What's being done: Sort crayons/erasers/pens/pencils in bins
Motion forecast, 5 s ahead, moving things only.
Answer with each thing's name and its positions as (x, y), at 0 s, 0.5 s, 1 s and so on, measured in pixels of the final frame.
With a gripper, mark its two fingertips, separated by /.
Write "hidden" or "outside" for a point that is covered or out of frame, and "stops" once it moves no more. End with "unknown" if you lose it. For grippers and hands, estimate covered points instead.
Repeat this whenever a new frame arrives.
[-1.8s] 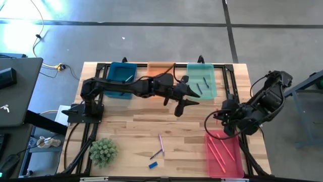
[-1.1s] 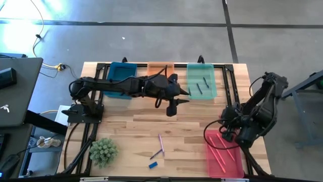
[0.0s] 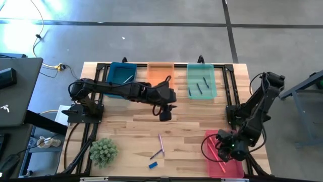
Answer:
robot's left gripper: (176, 101)/(177, 106) (173, 105)/(173, 111) (163, 114)/(164, 119) (158, 126)/(160, 131) (152, 141)/(153, 146) (146, 151)/(148, 156) (147, 152)/(150, 156) (153, 150)/(156, 154) (156, 153)/(159, 157) (152, 149)/(154, 153) (152, 150)/(152, 150)
robot's right gripper: (218, 151)/(219, 151) (220, 151)/(220, 151) (222, 150)/(222, 150) (222, 150)/(222, 150) (220, 152)/(223, 149) (218, 147)/(222, 144) (220, 138)/(223, 134) stops

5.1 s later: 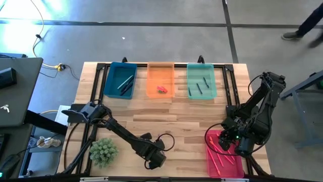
purple crayon: hidden hidden hidden (179, 158) (189, 153) (198, 149) (201, 143) (201, 143) (201, 143) (201, 140) hidden
robot's left gripper: (152, 151)/(152, 151) (155, 156)/(155, 156) (163, 160)/(163, 160) (182, 159)/(182, 160) (196, 155)/(196, 155) (199, 150)/(199, 151) (202, 144)/(202, 144) (203, 143)/(202, 143) (203, 142)/(202, 143) (195, 134)/(195, 140) (174, 120)/(174, 126)
robot's right gripper: (218, 137)/(221, 133) (218, 139)/(221, 134) (214, 148)/(216, 143) (207, 150)/(206, 144) (205, 150)/(204, 144) (204, 147)/(204, 140) (203, 143)/(203, 137) (201, 141)/(201, 140) (201, 141)/(201, 140) (201, 139)/(201, 139) (197, 123)/(197, 123)

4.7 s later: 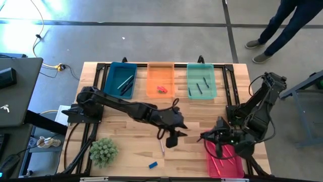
purple crayon: (201, 138) hidden hidden hidden hidden (202, 83) (202, 84) hidden hidden hidden hidden
dark crayon: (199, 89) (199, 89) (199, 89) (199, 89) (199, 89) (199, 89) (199, 89) (197, 90) (195, 90) stops
robot's left gripper: (189, 129)/(189, 135) (165, 118)/(165, 124) (156, 123)/(156, 128) (159, 114)/(160, 118) (163, 108)/(165, 112) (163, 108)/(166, 111) (163, 108)/(166, 112) (163, 110)/(165, 114) (163, 111)/(165, 117) (163, 117)/(162, 124) (161, 118)/(158, 125)
robot's right gripper: (201, 136)/(201, 136) (197, 111)/(197, 111) (199, 93)/(200, 93) (202, 81)/(203, 81) (201, 79)/(202, 79) (200, 81)/(201, 81) (199, 82)/(200, 82) (199, 82)/(201, 80) (200, 79)/(202, 77) (198, 79)/(201, 77) (196, 84)/(199, 82)

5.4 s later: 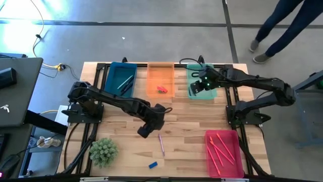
lilac pen: (161, 145) (161, 145) (161, 145) (161, 145) (162, 144) (163, 144) (164, 143) (167, 140) (175, 122) (175, 105) (154, 87)
robot's left gripper: (160, 123)/(156, 129) (162, 132)/(157, 137) (162, 134)/(157, 139) (162, 136)/(157, 140) (159, 138)/(157, 140) (158, 138)/(157, 139) (157, 140)/(157, 140) (161, 136)/(161, 137) (170, 123)/(170, 124) (169, 106)/(169, 108) (153, 92)/(153, 93)

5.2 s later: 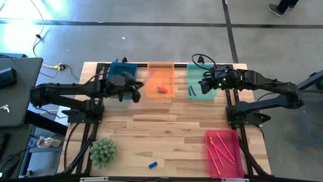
lilac pen: (146, 80) (138, 80) (130, 79) (126, 80) (125, 81) (125, 83) stops
robot's left gripper: (144, 84)/(145, 85) (128, 76)/(129, 76) (120, 81)/(121, 81) (121, 85)/(122, 86) (121, 85)/(122, 86) (120, 85)/(123, 87) (126, 80)/(129, 82) (133, 92)/(134, 95) (126, 101)/(128, 104) (125, 104)/(127, 108) (124, 111)/(126, 114)
robot's right gripper: (199, 82)/(202, 81) (199, 82)/(202, 81) (199, 82)/(202, 81) (198, 82)/(201, 80) (197, 84)/(200, 82) (191, 90)/(194, 88) (177, 98)/(178, 95) (167, 108)/(168, 104) (162, 121)/(164, 116) (161, 136)/(162, 131) (162, 145)/(163, 140)

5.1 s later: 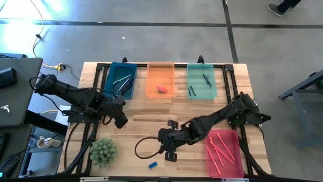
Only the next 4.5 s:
robot's left gripper: (123, 114)/(126, 117) (122, 121)/(124, 125) (122, 122)/(124, 126) (119, 120)/(121, 124) (111, 113)/(113, 117) (112, 112)/(114, 116) (112, 112)/(114, 116) (112, 112)/(114, 116) (109, 116)/(111, 120) (107, 114)/(108, 118)
robot's right gripper: (162, 146)/(162, 141) (161, 151)/(161, 145) (154, 158)/(153, 153) (155, 162)/(153, 156) (153, 164)/(151, 156) (153, 170)/(150, 163) (156, 169)/(153, 162) (156, 165)/(154, 161) stops

